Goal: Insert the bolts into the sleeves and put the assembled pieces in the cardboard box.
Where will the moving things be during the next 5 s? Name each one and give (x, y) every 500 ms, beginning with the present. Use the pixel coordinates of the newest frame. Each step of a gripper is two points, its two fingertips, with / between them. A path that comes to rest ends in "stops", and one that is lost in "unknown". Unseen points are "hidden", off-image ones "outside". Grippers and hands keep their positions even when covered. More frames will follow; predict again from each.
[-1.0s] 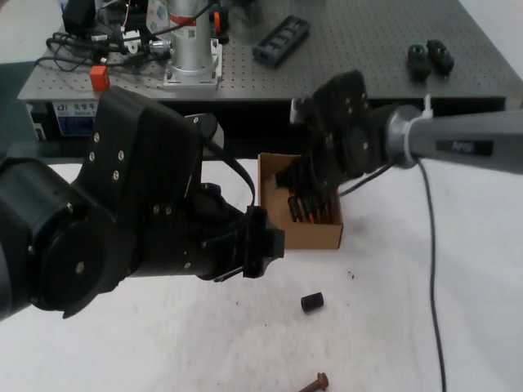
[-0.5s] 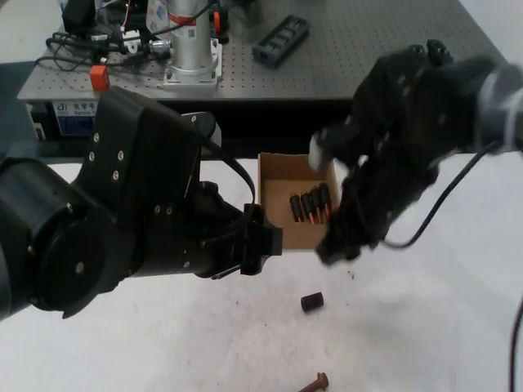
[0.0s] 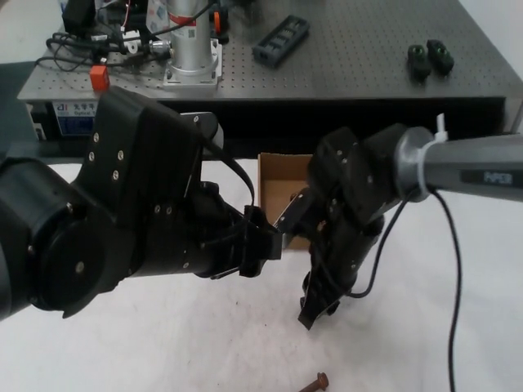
black sleeve: hidden hidden hidden hidden hidden hidden hidden (466, 262) (447, 273) (359, 301) (300, 223)
rust-brown bolt: (306, 390) (306, 390) (306, 390) (306, 390) (306, 390) hidden hidden hidden (304, 345) (306, 168) (302, 137)
left gripper: (264, 215)/(280, 245) (264, 216)/(279, 247) (263, 218)/(279, 249) (264, 224)/(280, 256) (268, 257)/(285, 290) (280, 300)/(298, 326) (297, 351)/(318, 363) (311, 390)/(333, 390) (317, 339)/(326, 346) (321, 145)/(331, 154) (310, 108)/(317, 118)
right gripper: (309, 298)/(307, 326) (305, 297)/(303, 326) (304, 302)/(301, 326) (305, 302)/(301, 318) (311, 275)/(308, 289) (351, 264)/(347, 277) (412, 265)/(407, 278) (462, 265)/(454, 279) (444, 277)/(436, 291) (359, 306)/(352, 321) (298, 233)/(292, 247)

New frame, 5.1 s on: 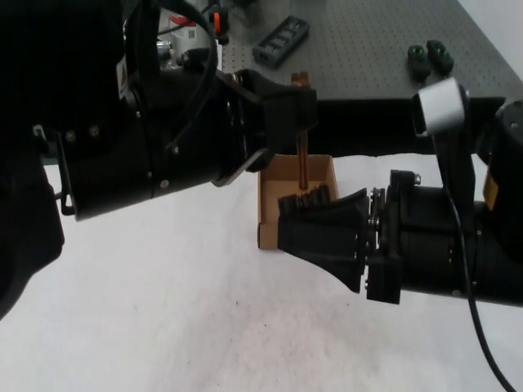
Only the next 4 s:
black sleeve: (288, 207) (295, 201) (300, 175) hidden hidden hidden (284, 202) stops
rust-brown bolt: (302, 131) (296, 125) (299, 128) (303, 144) (306, 167) hidden (286, 207) stops
left gripper: (307, 100)/(315, 110) (302, 94)/(309, 104) (304, 97)/(312, 107) (271, 120)/(288, 136) (212, 153)/(246, 180) (157, 261)/(180, 306) (135, 327)/(154, 378) (135, 351)/(152, 390) (139, 359)/(155, 390)
right gripper: (286, 218)/(279, 233) (292, 209)/(285, 223) (295, 184)/(288, 197) (294, 170)/(287, 182) (292, 167)/(285, 176) (277, 173)/(269, 180) (284, 166)/(272, 176) (362, 254)/(347, 266) (420, 320)/(402, 334)

